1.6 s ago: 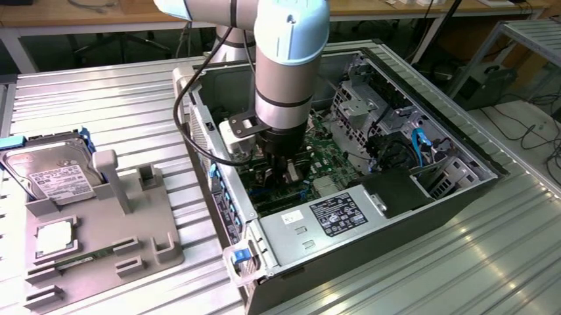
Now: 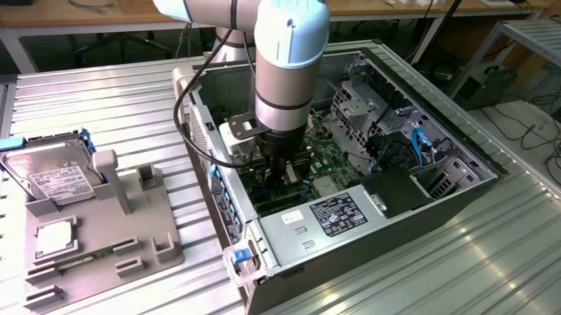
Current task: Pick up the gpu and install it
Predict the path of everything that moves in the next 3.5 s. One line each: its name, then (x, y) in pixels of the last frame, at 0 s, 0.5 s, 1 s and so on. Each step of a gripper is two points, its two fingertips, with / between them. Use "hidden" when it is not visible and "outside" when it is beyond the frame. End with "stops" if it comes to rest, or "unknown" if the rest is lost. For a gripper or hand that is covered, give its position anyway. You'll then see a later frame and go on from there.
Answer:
gripper: (272, 177)/(277, 188) (272, 174)/(278, 188) (273, 167)/(280, 180) (275, 158)/(282, 172) (277, 154)/(283, 164) (280, 158)/(281, 160) stops

